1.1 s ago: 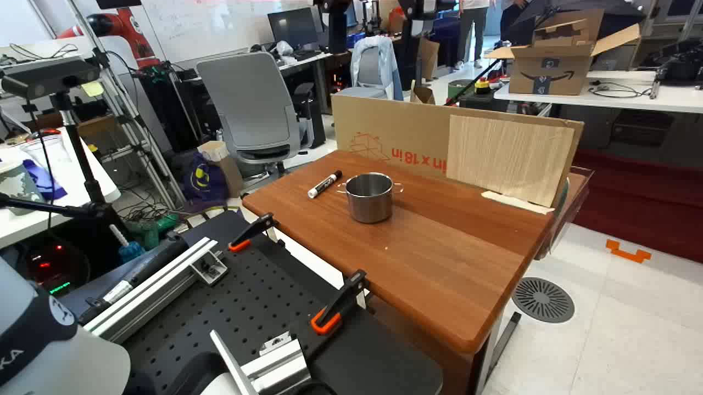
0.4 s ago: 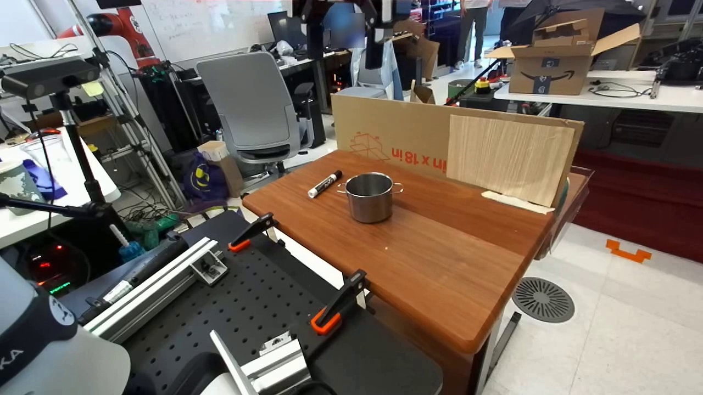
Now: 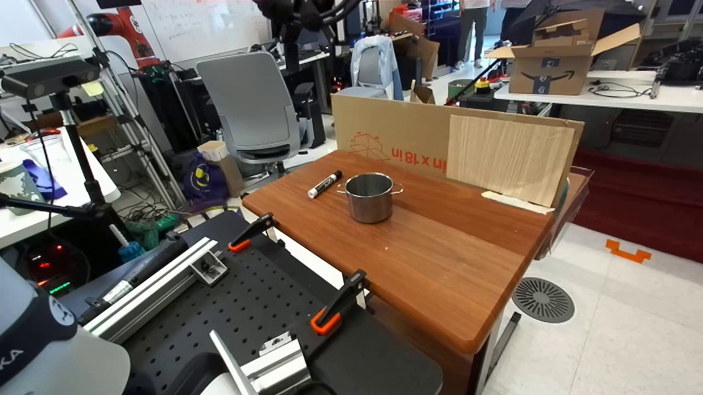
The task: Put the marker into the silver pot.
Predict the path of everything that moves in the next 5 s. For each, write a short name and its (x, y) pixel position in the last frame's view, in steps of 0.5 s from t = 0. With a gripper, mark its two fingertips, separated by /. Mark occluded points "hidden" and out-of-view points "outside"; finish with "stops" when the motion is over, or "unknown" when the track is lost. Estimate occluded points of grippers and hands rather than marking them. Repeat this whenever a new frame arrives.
black and white marker: (325, 184) (325, 184) (325, 184) (325, 184) (325, 184) (325, 184) (324, 183) (326, 173) (332, 150) (342, 137) (357, 142)
gripper: (337, 77)/(296, 73) (332, 104)/(301, 99) (335, 142)/(308, 134) (334, 168)/(309, 159) (341, 176)/(319, 168) (343, 182)/(325, 176) (340, 178)/(335, 176) (342, 169)/(338, 168) (348, 141)/(343, 141) (361, 123)/(356, 123) (385, 119)/(381, 119)

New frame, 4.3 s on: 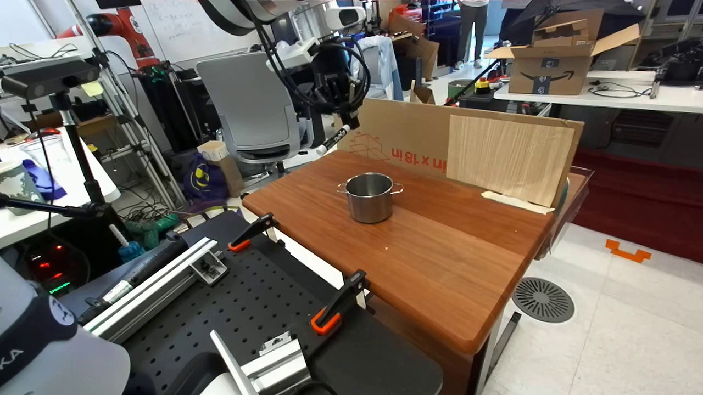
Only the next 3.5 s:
black and white marker: (337, 136) (352, 140) (367, 144) (373, 162) (375, 177) (377, 181) stops
gripper: (356, 127)/(351, 127) (377, 119)/(372, 119) (391, 123)/(387, 122) (390, 146)/(386, 145) (394, 167)/(391, 166) (397, 171)/(385, 167) (397, 165)/(378, 161) (388, 135)/(365, 133)

